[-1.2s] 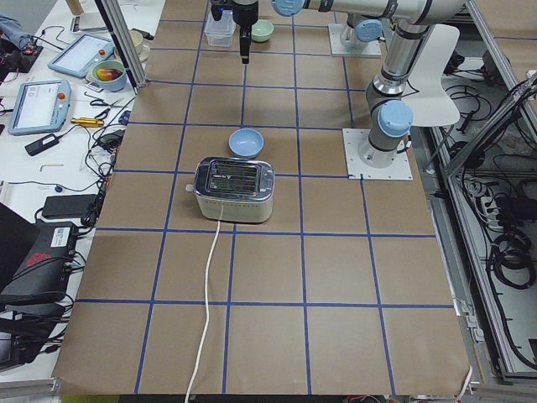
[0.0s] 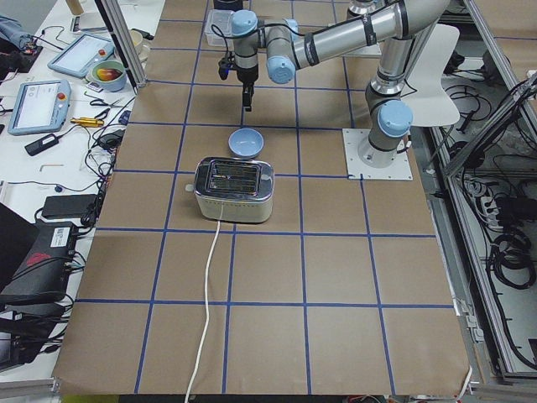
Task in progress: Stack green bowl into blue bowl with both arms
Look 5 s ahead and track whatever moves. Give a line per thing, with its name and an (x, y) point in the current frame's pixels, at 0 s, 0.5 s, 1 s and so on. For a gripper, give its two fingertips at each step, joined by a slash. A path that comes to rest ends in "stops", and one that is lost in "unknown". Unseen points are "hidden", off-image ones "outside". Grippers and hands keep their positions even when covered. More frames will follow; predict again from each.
blue bowl: (246, 143) (246, 143) (243, 130) (239, 114) (237, 98) (246, 81) stops
green bowl: (260, 30) (260, 30) hidden hidden hidden hidden hidden hidden (244, 41) (246, 57) (247, 73)
left gripper: (248, 112)/(248, 106) (248, 134)/(247, 128) (245, 124)/(244, 118) (241, 107)/(241, 102) (240, 90)/(240, 86) (246, 72)/(246, 69) (239, 70)/(239, 66) (227, 72)/(227, 67) (226, 76)/(226, 71) (238, 73)/(238, 68) (249, 69)/(249, 64)
right gripper: outside (253, 8)/(252, 4) (254, 13)/(254, 9) (256, 19)/(256, 15) (257, 23)/(257, 20) (256, 21)/(256, 18) (252, 22)/(252, 19) (246, 24)/(246, 21) (243, 33)/(243, 30) (245, 49)/(245, 46) (246, 64)/(246, 61)

